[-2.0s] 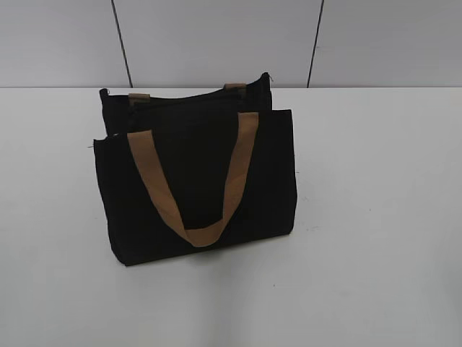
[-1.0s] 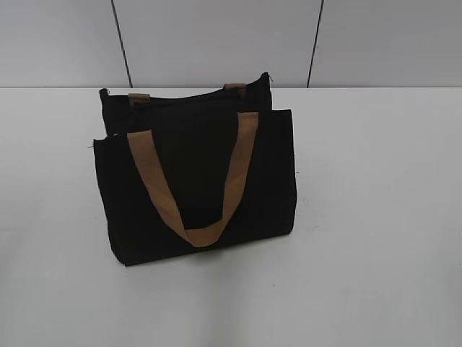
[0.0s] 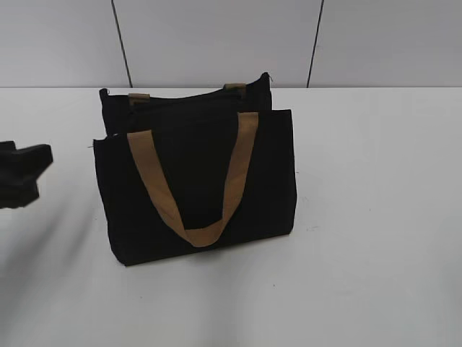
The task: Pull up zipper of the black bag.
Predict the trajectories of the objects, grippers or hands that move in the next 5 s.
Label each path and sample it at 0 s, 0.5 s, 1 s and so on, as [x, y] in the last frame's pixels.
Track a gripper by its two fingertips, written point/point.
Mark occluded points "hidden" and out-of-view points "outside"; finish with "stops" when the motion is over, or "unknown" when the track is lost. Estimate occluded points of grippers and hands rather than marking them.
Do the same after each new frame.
robot's left gripper: [12, 147]/[43, 152] [67, 188]/[94, 197] [96, 183]/[118, 194] [114, 182]/[134, 192] [123, 184]/[124, 185] [90, 121]/[91, 121] [73, 112]/[75, 113] [77, 90]/[78, 91] [74, 83]/[75, 83] [69, 85]/[71, 85] [68, 69]/[70, 69]
robot's right gripper: outside outside outside outside outside outside outside outside [328, 166]/[345, 136] [178, 157]/[196, 127] [121, 136]/[135, 114]

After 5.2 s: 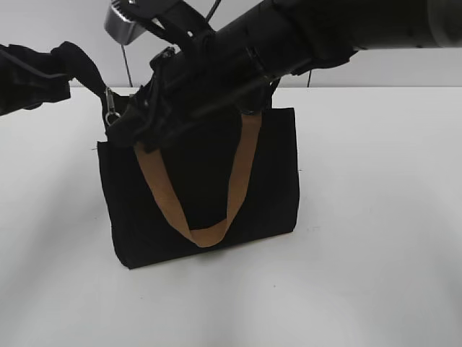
robot's left gripper: [67, 67]/[68, 67] [70, 68]/[71, 68] [70, 70]/[71, 70] [51, 94]/[52, 94] [53, 127]/[55, 128] [47, 129]/[49, 129] [46, 131]/[47, 132] [45, 149]/[51, 149] [19, 179]/[51, 176] outside outside
robot's right gripper: [112, 134]/[125, 117] [107, 124]/[117, 112] [112, 115]/[112, 115] [127, 106]/[127, 106] [166, 99]/[166, 99] [222, 100]/[222, 100] [278, 94]/[278, 94] [262, 89]/[273, 87] [295, 81]/[317, 76] [347, 124]/[371, 114] outside

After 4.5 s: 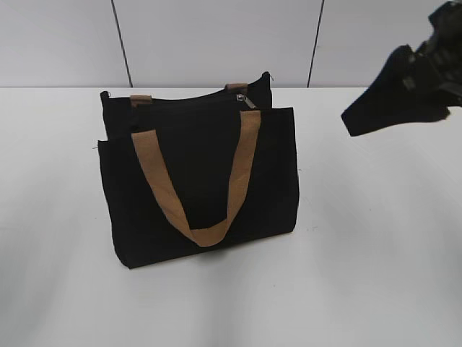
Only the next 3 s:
robot's right gripper: [344, 121]/[368, 112] outside outside stops

